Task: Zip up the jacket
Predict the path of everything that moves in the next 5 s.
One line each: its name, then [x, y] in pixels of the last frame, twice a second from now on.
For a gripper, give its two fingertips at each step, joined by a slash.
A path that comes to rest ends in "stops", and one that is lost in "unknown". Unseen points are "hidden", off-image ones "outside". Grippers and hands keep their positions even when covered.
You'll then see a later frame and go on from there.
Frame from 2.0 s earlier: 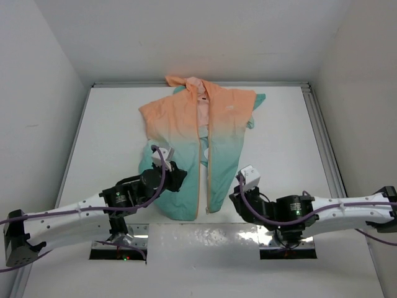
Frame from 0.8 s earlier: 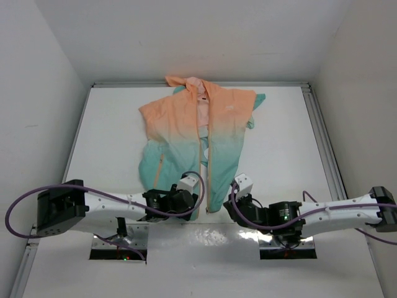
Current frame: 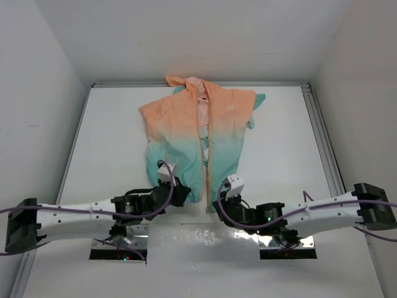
robot's right gripper: [214, 201]/[214, 201] [196, 193]/[204, 190] [196, 188]/[200, 187] [196, 186]/[196, 186] [194, 182]/[194, 182] [191, 181]/[191, 181] [191, 186]/[191, 186] [191, 185]/[191, 185] [191, 185]/[191, 185] [194, 184]/[197, 187] [214, 202]/[214, 202]

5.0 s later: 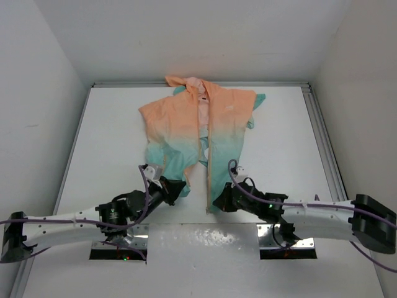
robot's left gripper: [185, 181]/[185, 181] [182, 180]/[182, 180] [182, 181]/[182, 181] [182, 181]/[182, 181] [185, 184]/[185, 184] [192, 189]/[192, 189] [193, 186]/[193, 186] [191, 183]/[191, 183] [192, 184]/[192, 184] [193, 185]/[193, 185] [194, 187]/[194, 187]
robot's right gripper: [214, 202]/[214, 202] [210, 205]/[216, 204] [213, 205]/[218, 204] [218, 204]/[218, 204] [217, 200]/[217, 200] [207, 183]/[207, 183] [207, 183]/[207, 183] [206, 186]/[206, 186] stops

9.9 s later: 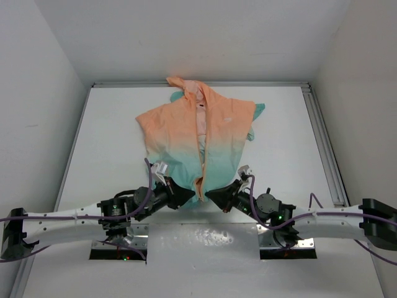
robot's right gripper: [206, 192]/[206, 192] [207, 192]/[207, 192] [207, 192]/[207, 192] [207, 191]/[207, 191] [207, 191]/[207, 191] [207, 191]/[207, 191] [208, 190]/[208, 190] [207, 189]/[207, 189] [207, 191]/[207, 191] [209, 202]/[209, 202] [216, 213]/[217, 212]

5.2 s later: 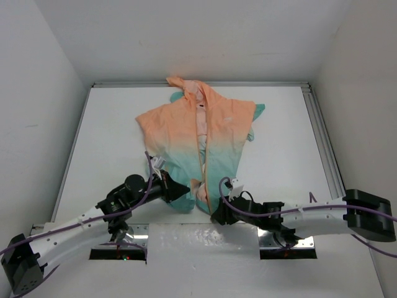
robot's left gripper: [189, 187]/[189, 187] [188, 188]/[188, 188] [188, 190]/[188, 190] [189, 192]/[189, 192] [190, 193]/[190, 193] stops
robot's right gripper: [213, 215]/[219, 213] [213, 219]/[220, 216] [216, 219]/[222, 216] [218, 217]/[218, 217] [205, 207]/[205, 207] [206, 200]/[206, 200] [203, 205]/[203, 205] [202, 204]/[202, 204] stops

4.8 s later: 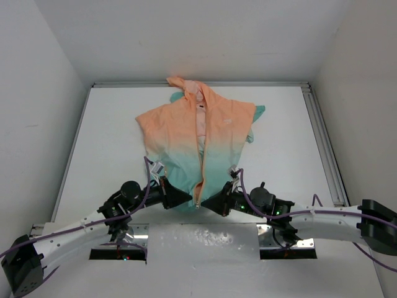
robot's left gripper: [191, 195]/[191, 195] [190, 194]/[190, 194] [189, 190]/[189, 190] [189, 190]/[189, 190] [190, 187]/[190, 187] [191, 189]/[191, 189] stops

